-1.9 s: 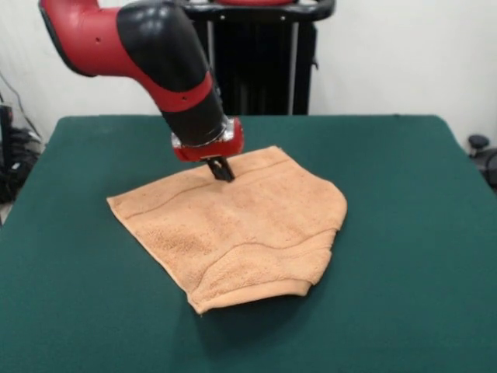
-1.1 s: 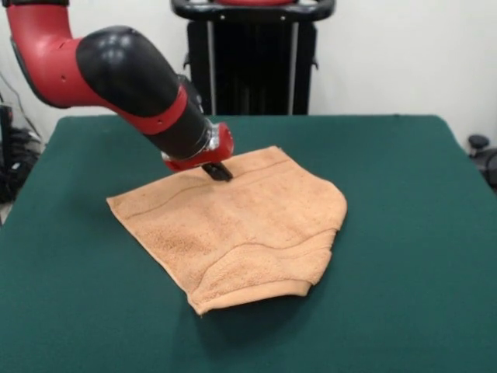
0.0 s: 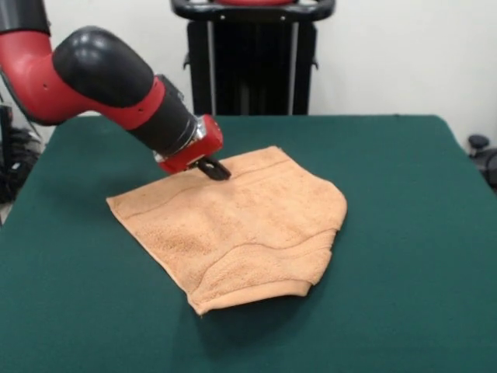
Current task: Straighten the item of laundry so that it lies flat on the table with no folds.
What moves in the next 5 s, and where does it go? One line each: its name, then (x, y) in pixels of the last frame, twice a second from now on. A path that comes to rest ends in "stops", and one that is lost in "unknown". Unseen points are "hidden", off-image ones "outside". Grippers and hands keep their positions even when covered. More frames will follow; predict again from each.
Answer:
orange towel: (237, 223) (237, 223) (235, 224) (233, 225) (233, 225) (233, 226) (233, 227) (232, 230) (230, 235) stops

